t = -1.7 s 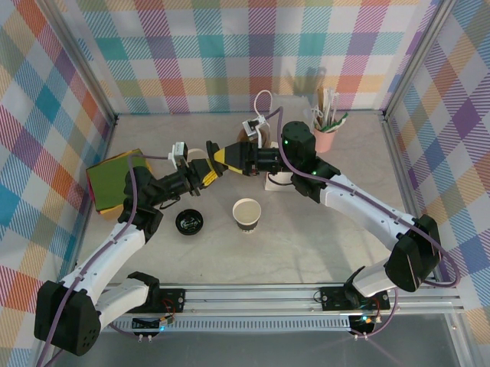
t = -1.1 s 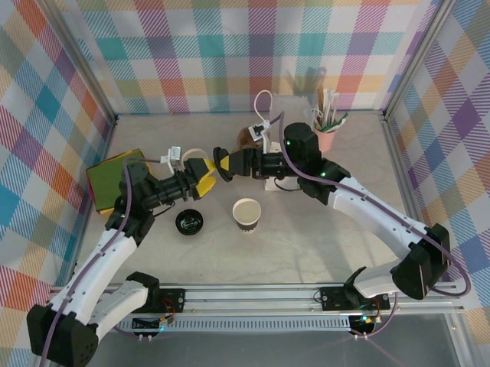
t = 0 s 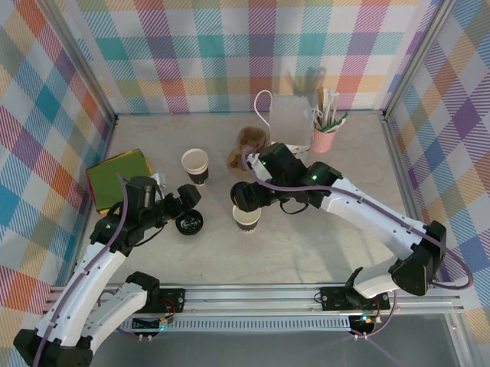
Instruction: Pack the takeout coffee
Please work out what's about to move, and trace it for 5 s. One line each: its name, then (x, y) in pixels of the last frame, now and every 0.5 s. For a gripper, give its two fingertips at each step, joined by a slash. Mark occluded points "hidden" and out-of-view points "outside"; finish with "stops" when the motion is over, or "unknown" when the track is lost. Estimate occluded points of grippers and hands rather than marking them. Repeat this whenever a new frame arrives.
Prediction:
black plastic cup lid: (242, 195) (244, 207) (244, 208) (244, 208) (245, 208) (246, 210) stops
robot's left gripper: (177, 208)/(198, 194) (182, 212)/(207, 203) (179, 211)/(205, 201) (179, 211)/(205, 202) (180, 211)/(206, 202) (180, 211)/(206, 202) (180, 211)/(206, 202) (180, 211)/(206, 202) (196, 212)/(220, 204) (224, 210)/(238, 206) (231, 211)/(244, 208)
robot's right gripper: (239, 201)/(257, 192) (240, 214)/(256, 200) (239, 213)/(254, 200) (238, 215)/(253, 201) (239, 216)/(254, 202) (239, 217)/(255, 203) (240, 218)/(257, 204) (238, 220)/(258, 203) (239, 210)/(262, 196) (258, 205)/(272, 206) (254, 202)/(266, 204)

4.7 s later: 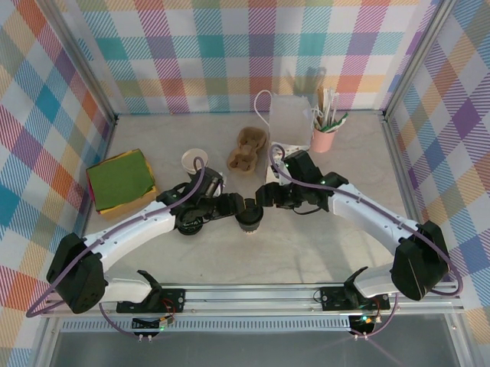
robot's left gripper: (228, 210)/(242, 206) (233, 211)/(244, 208) (233, 212)/(242, 210) (234, 212)/(242, 210) (233, 212)/(242, 210) (234, 212)/(242, 210) (231, 214)/(242, 212) (230, 218)/(241, 216) (232, 218)/(241, 216) (232, 217)/(241, 215) (232, 210)/(242, 209)
robot's right gripper: (256, 201)/(268, 202) (254, 205)/(266, 206) (255, 208)/(267, 208) (254, 208)/(265, 208) (251, 215)/(266, 214) (252, 215)/(265, 214) (251, 215)/(266, 213) (249, 214)/(264, 212) (250, 216)/(262, 215) (250, 215)/(263, 214) (253, 211)/(265, 210)

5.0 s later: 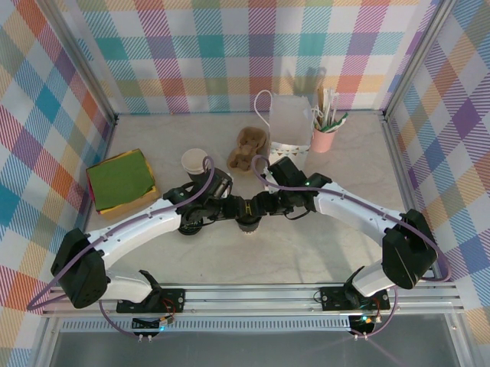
robot's left gripper: (232, 210)/(242, 209) (233, 212)/(241, 210) (233, 212)/(241, 210) (228, 208)/(245, 206) (228, 178)/(242, 177) (226, 163)/(236, 162) (224, 161)/(232, 161) (225, 163)/(231, 163) (226, 163)/(232, 163) (227, 171)/(234, 171) (228, 164)/(235, 163)
robot's right gripper: (253, 211)/(265, 210) (255, 212)/(265, 211) (255, 212)/(266, 211) (252, 205)/(267, 204) (262, 190)/(287, 187) (283, 184)/(311, 183) stops

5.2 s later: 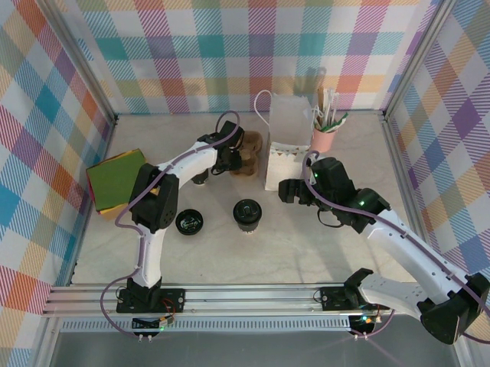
white paper bag: (289, 142) (289, 142) (289, 142) (289, 142) (289, 142) (289, 142) (290, 141) (292, 139) (295, 137) stops
robot's left gripper: (227, 166)/(233, 165) (227, 166)/(233, 165) (228, 166)/(232, 166) (228, 165)/(230, 165) (224, 170)/(225, 170) (223, 170)/(224, 170) (223, 170)/(225, 169) stops
robot's right gripper: (284, 187)/(311, 186) (283, 187)/(311, 187) (284, 187)/(311, 186) (282, 187)/(310, 187) (267, 186)/(286, 184) (248, 168)/(254, 167) (253, 166)/(257, 165) (255, 165)/(263, 164) (248, 168)/(255, 167) (249, 170)/(256, 170) (250, 173)/(256, 173)

